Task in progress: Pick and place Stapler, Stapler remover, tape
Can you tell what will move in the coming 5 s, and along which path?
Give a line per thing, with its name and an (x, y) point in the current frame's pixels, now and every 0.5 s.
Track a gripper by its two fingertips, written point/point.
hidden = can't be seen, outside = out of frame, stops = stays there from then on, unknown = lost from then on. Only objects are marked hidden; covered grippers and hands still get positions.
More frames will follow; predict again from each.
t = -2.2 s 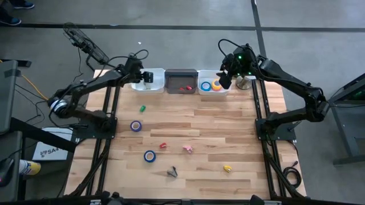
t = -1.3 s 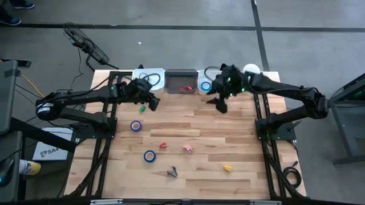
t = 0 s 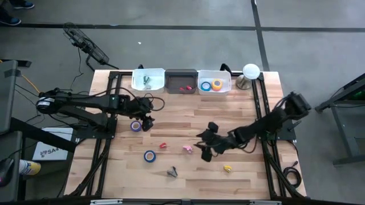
pink staple remover: (188, 149) (188, 149) (188, 149) (188, 149) (188, 148) (188, 146) (187, 136) (186, 121) (186, 106) (186, 100) (186, 94)
robot's left gripper: (150, 111)/(154, 119) (150, 112)/(154, 119) (150, 112)/(154, 119) (150, 112)/(154, 119) (150, 112)/(154, 119) (149, 112)/(153, 119) (149, 110)/(152, 118) (146, 100)/(151, 107) (156, 93)/(160, 99) (167, 92)/(170, 100) (173, 90)/(175, 98)
robot's right gripper: (194, 145)/(196, 137) (189, 154)/(191, 146) (186, 151)/(189, 144) (186, 150)/(188, 145) (186, 148)/(187, 147) (185, 147)/(185, 147) (182, 138)/(182, 138) (183, 122)/(183, 122) (186, 109)/(186, 109) (185, 101)/(185, 101) (186, 95)/(186, 95)

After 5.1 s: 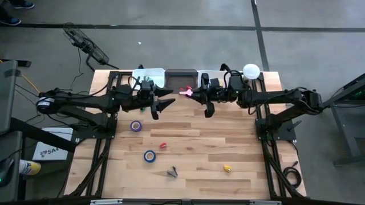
pink staple remover: (186, 93) (185, 92) (184, 91) (183, 90) (184, 90) (183, 89) (182, 89) (181, 89) (179, 86) (174, 79) (170, 73)
robot's left gripper: (173, 90)/(175, 98) (175, 89)/(177, 98) (177, 89)/(178, 97) (178, 87)/(181, 95) (178, 86)/(181, 93) (178, 87)/(180, 91) (178, 87)/(180, 91) (179, 88)/(180, 90) (178, 87)/(179, 88) (173, 77)/(174, 78) (160, 71)/(161, 72)
robot's right gripper: (186, 94)/(186, 94) (185, 93)/(185, 93) (184, 93)/(184, 93) (182, 93)/(182, 93) (183, 92)/(183, 92) (184, 91)/(184, 91) (181, 93)/(181, 93) (180, 93)/(180, 93) (183, 94)/(182, 91) (189, 85)/(187, 81) (197, 72)/(196, 70)

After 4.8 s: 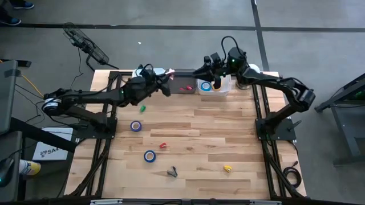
pink staple remover: (170, 73) hidden hidden (152, 81) (155, 82) (159, 83) stops
robot's left gripper: (168, 72)/(169, 73) (151, 72)/(152, 72) (149, 77)/(150, 77) (151, 78)/(152, 78) (152, 77)/(155, 76) (153, 67)/(156, 67) (146, 64)/(149, 64) (145, 77)/(149, 78) (148, 90)/(152, 93) (146, 99)/(149, 103) (147, 104)/(149, 108)
robot's right gripper: (194, 77)/(193, 74) (198, 69)/(197, 66) (197, 64)/(197, 62) (197, 63)/(198, 61) (197, 63)/(198, 61) (197, 69)/(197, 66) (202, 78)/(202, 75) (210, 100)/(210, 96) (217, 121)/(217, 117) (227, 147)/(228, 140) (230, 167)/(231, 158)

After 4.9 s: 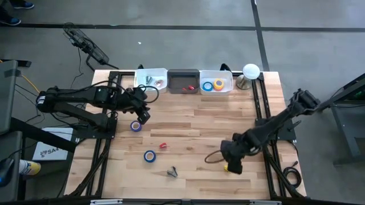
small yellow stapler: (227, 169) hidden hidden hidden hidden (209, 157) (199, 140) (187, 113) (188, 91) (192, 82) (192, 79)
robot's left gripper: (146, 104)/(149, 107) (147, 104)/(150, 108) (147, 104)/(150, 108) (147, 104)/(150, 108) (147, 104)/(150, 108) (147, 104)/(150, 108) (153, 101)/(155, 105) (159, 87)/(162, 91) (173, 80)/(175, 85) (182, 78)/(185, 85) (186, 75)/(190, 84)
robot's right gripper: (231, 163)/(232, 154) (229, 174)/(231, 165) (227, 174)/(229, 166) (226, 173)/(229, 166) (228, 170)/(229, 167) (218, 165)/(219, 164) (198, 144)/(198, 142) (184, 115)/(184, 113) (187, 94)/(186, 92) (190, 84)/(190, 82) (189, 81)/(189, 80)

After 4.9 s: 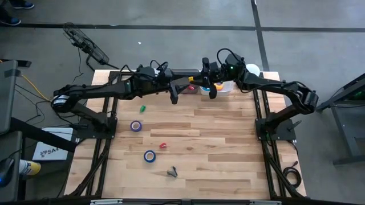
small yellow stapler: (192, 79) (192, 80) (188, 82) (188, 82) (188, 82) (188, 82) (188, 83) (188, 85) (189, 86) (189, 85) (188, 83)
robot's right gripper: (190, 81)/(190, 79) (189, 82)/(189, 80) (186, 85)/(186, 83) stops

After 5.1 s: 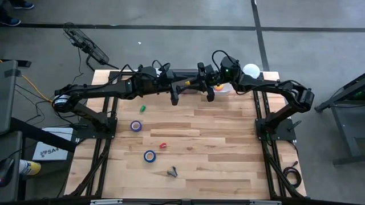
small yellow stapler: (188, 83) (188, 82) (188, 82) (187, 81) (182, 76) (177, 73) (176, 72) hidden hidden hidden hidden
robot's left gripper: (187, 77)/(190, 85) (187, 78)/(190, 85) (188, 81)/(189, 83) (188, 80)/(189, 82) (182, 74)/(183, 76) (178, 71)/(179, 72) (176, 74)/(177, 75) (177, 78)/(178, 79) (174, 82)/(176, 82) stops
robot's right gripper: (187, 86)/(187, 84) (187, 85)/(186, 83) (187, 85)/(186, 84) (187, 86)/(186, 83) (192, 82)/(191, 79) (199, 74)/(199, 70) (206, 75)/(207, 71) (216, 79)/(217, 75) stops

